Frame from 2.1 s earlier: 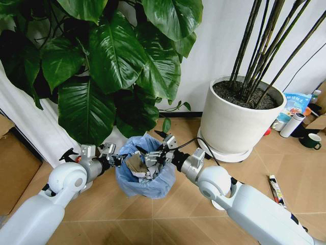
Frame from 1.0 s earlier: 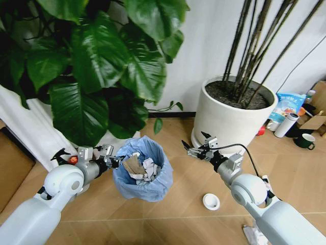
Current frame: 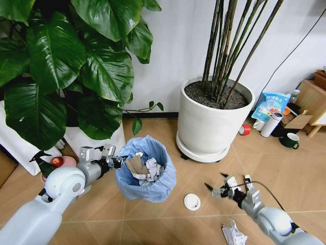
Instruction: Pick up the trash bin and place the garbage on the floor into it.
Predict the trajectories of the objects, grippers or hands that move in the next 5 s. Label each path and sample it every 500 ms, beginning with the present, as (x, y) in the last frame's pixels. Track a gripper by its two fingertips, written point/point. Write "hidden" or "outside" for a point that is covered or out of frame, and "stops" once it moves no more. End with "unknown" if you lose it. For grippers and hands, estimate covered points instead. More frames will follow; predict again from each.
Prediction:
trash bin with blue liner: (146, 169) (146, 169) (146, 170) (147, 171) (147, 171) (147, 172) (147, 174) (150, 172) (154, 169) (159, 162) (158, 162)
white round lid: (192, 202) (192, 202) (192, 202) (191, 198) (191, 196) (192, 195) (197, 175) (185, 137) (173, 119) (161, 132) (155, 146)
robot's left gripper: (127, 157)/(127, 157) (127, 156)/(127, 156) (127, 157)/(127, 157) (128, 158)/(128, 158) (128, 158)/(128, 158) (129, 158)/(129, 158) (129, 159)/(129, 159) (129, 160)/(129, 160) (141, 151)/(141, 151) (144, 146)/(144, 146) (144, 146)/(144, 146)
robot's right gripper: (219, 173)/(206, 182) (208, 184)/(197, 192) (205, 189)/(194, 197) (202, 189)/(191, 196) (198, 192)/(193, 195) (195, 193)/(194, 193) (199, 176)/(199, 176) (194, 129)/(194, 129) (173, 106)/(173, 106) (164, 125)/(162, 127) (166, 127)/(157, 138)

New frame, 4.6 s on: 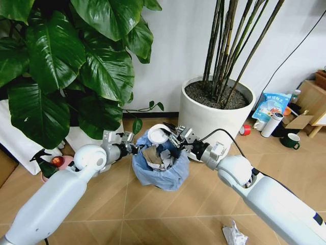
trash bin with blue liner: (160, 160) (157, 163) (154, 165) (152, 168) (153, 169) (154, 170) (154, 170) (155, 170) (156, 173) (159, 173) (162, 171)
white round lid: (159, 134) (154, 149) (149, 164) (145, 176) (146, 177) (146, 178) (147, 178) (147, 178) (148, 181) (151, 181) (154, 178)
crumpled white paper: (234, 236) (234, 236) (234, 236) (234, 236) (234, 236) (233, 235) (230, 232) (231, 225) (234, 183) (220, 155) (196, 150)
robot's left gripper: (144, 146)/(144, 146) (144, 146)/(144, 146) (137, 151)/(137, 151) (135, 154)/(135, 154) (137, 154)/(137, 154) (137, 154)/(137, 154) (138, 155)/(138, 155) (138, 155)/(138, 155) (139, 157)/(139, 157) (143, 160)/(143, 160) (149, 155)/(149, 155)
robot's right gripper: (164, 126)/(161, 129) (168, 128)/(157, 140) (192, 126)/(175, 135) (224, 159)/(208, 168) (242, 210)/(226, 218) (240, 226)/(225, 233) (230, 227)/(219, 232) (225, 225)/(223, 226) (226, 183)/(226, 183) (206, 126)/(206, 126) (170, 128)/(170, 128)

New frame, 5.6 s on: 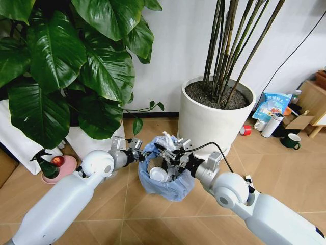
trash bin with blue liner: (166, 168) (168, 169) (166, 170) (161, 170) (160, 170) (159, 171) (159, 172) (159, 173) stops
white round lid: (158, 175) (160, 176) (157, 177) (153, 178) (152, 178) (151, 178) (151, 179) (151, 180) stops
crumpled white paper: (167, 145) (166, 160) (166, 168) (162, 168) (161, 168) (161, 169) (161, 170) (162, 171) stops
long black-and-white wrapper: (251, 192) (251, 192) hidden hidden (251, 192) hidden (219, 192) (217, 192) (216, 193) (214, 192) (213, 192)
crumpled red wrapper: hidden hidden hidden hidden hidden (310, 244) hidden (265, 244) hidden hidden hidden
robot's left gripper: (150, 153)/(150, 153) (152, 153)/(152, 153) (150, 154)/(150, 154) (145, 155)/(145, 155) (143, 155)/(143, 155) (142, 156)/(142, 156) (143, 156)/(143, 156) (143, 156)/(143, 156) stops
robot's right gripper: (163, 140)/(156, 144) (170, 136)/(155, 145) (182, 127)/(165, 136) (212, 129)/(193, 136) (239, 147)/(217, 153) (239, 155)/(218, 159) (240, 158)/(219, 162) (252, 173)/(232, 174) (241, 190)/(224, 190) (222, 199)/(207, 199) (218, 196)/(206, 196)

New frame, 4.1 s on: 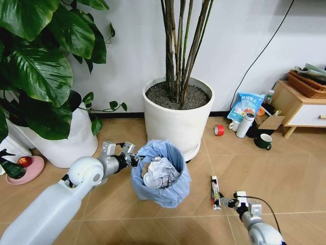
trash bin with blue liner: (161, 174) (161, 174) (161, 174) (161, 175) (162, 175) (164, 176) (167, 175) (170, 174) (168, 174) (163, 175) (159, 173)
white round lid: (152, 181) (152, 181) (153, 181) (153, 182) (154, 182) (155, 183) (159, 181) (162, 180) (159, 180) (154, 181) (150, 179)
crumpled white paper: (162, 171) (163, 171) (163, 172) (163, 172) (164, 173) (165, 173) (169, 172) (172, 171) (170, 171) (166, 172) (163, 170)
long black-and-white wrapper: (215, 193) (214, 192) (213, 192) (212, 185) (218, 155) (223, 124) (202, 110) (178, 129) (166, 147) (157, 165) (151, 171)
robot's left gripper: (144, 156)/(144, 156) (145, 157)/(145, 157) (145, 157)/(145, 157) (145, 157)/(145, 157) (144, 157)/(145, 157) (147, 159)/(148, 160) (154, 157)/(154, 157) (156, 156)/(156, 156) (155, 155)/(155, 155) (150, 155)/(150, 155) (142, 156)/(143, 156)
robot's right gripper: (237, 192)/(220, 192) (220, 198)/(205, 198) (217, 196)/(206, 195) (212, 196)/(209, 196) (218, 184)/(218, 184) (225, 135)/(224, 135) (198, 118)/(198, 118) (178, 138)/(177, 138) (180, 138)/(170, 145) (202, 130)/(183, 139) (240, 156)/(221, 161)

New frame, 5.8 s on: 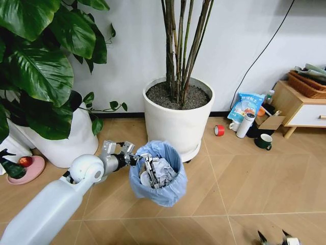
trash bin with blue liner: (158, 173) (160, 175) (161, 176) (161, 176) (161, 176) (161, 178) (162, 180) (163, 180) (164, 176) (168, 173) (169, 172)
white round lid: (149, 179) (151, 180) (152, 181) (152, 181) (152, 181) (152, 183) (152, 185) (153, 185) (155, 181) (159, 178) (160, 177)
crumpled white paper: (162, 170) (165, 171) (166, 172) (166, 172) (166, 173) (166, 175) (166, 177) (167, 177) (169, 173) (172, 170) (174, 170)
long black-and-white wrapper: (151, 171) (153, 173) (154, 174) (153, 174) (153, 174) (154, 176) (154, 178) (155, 178) (157, 174) (161, 171) (161, 170)
crumpled red wrapper: hidden (263, 244) (264, 244) (264, 244) (262, 233) (256, 207) (249, 181) (233, 158) (201, 140) (180, 140) (170, 158)
robot's left gripper: (143, 156)/(143, 156) (146, 157)/(146, 157) (146, 157)/(147, 157) (146, 157)/(146, 157) (146, 157)/(146, 157) (147, 158)/(147, 158) (146, 161)/(146, 161) (147, 162)/(147, 162) (148, 160)/(148, 160) (151, 157)/(151, 157) (154, 155)/(154, 155)
robot's right gripper: (282, 234)/(260, 235) outside outside outside outside (269, 223)/(267, 223) (257, 191)/(256, 192) (242, 161)/(241, 162) (217, 135)/(216, 136) (192, 141)/(191, 142) (176, 147)/(171, 153)

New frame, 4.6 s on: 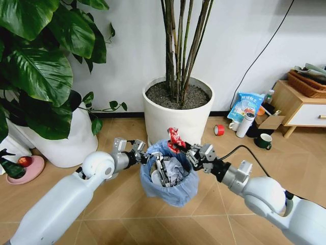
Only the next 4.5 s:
trash bin with blue liner: (169, 173) (169, 172) (166, 172) (162, 173) (159, 177) (158, 180) (159, 181) (160, 184) stops
white round lid: (160, 178) (160, 177) (156, 178) (152, 179) (149, 183) (149, 186) (150, 187) (150, 190) stops
crumpled white paper: (173, 170) (174, 170) (170, 171) (167, 171) (165, 176) (164, 179) (166, 180) (167, 182) stops
long black-and-white wrapper: (162, 170) (160, 169) (157, 170) (153, 171) (150, 176) (150, 179) (151, 180) (151, 183) stops
crumpled red wrapper: (176, 140) (169, 162) (164, 163) (159, 165) (157, 169) (157, 171) (158, 173) (158, 176) stops
robot's left gripper: (153, 156)/(153, 156) (154, 154)/(154, 154) (152, 155)/(152, 155) (146, 156)/(146, 156) (142, 160)/(142, 161) (142, 162)/(142, 162) (143, 163)/(143, 163) (144, 165)/(144, 165) stops
robot's right gripper: (187, 142)/(186, 143) (176, 146)/(170, 154) (197, 129)/(180, 141) (225, 130)/(205, 135) (250, 141)/(227, 143) (249, 145)/(226, 147) (249, 147)/(225, 151) (249, 151)/(224, 154) (249, 153)/(225, 157) (250, 156)/(225, 160)

